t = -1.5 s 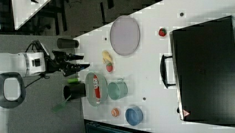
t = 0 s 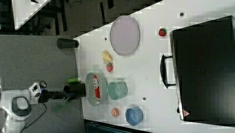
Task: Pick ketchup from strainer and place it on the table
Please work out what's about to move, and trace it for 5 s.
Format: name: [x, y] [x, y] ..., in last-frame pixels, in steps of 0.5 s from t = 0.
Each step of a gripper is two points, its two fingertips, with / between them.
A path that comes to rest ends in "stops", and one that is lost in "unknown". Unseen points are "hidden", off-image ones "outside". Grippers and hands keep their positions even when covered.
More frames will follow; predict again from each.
red ketchup bottle: [97, 88] [97, 88] [97, 88] [96, 88] [94, 87] [93, 85] [92, 77] [91, 68] [111, 66] [140, 68] [143, 70]
robot gripper: [73, 94]/[70, 96] [82, 93]/[81, 94] [90, 92]/[91, 93] [98, 91]/[99, 92] [97, 89]/[98, 91] [96, 87]/[97, 88] [93, 79]/[96, 82] [91, 71]/[95, 75] [108, 69]/[113, 74] [133, 70]/[138, 77] [111, 64]/[118, 73]

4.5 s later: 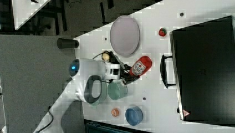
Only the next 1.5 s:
red ketchup bottle: [140, 68] [143, 70] [146, 72] [148, 74]
robot gripper: [134, 70]/[139, 77] [112, 64]/[119, 73] [90, 58]/[99, 70] [77, 55]/[88, 68]

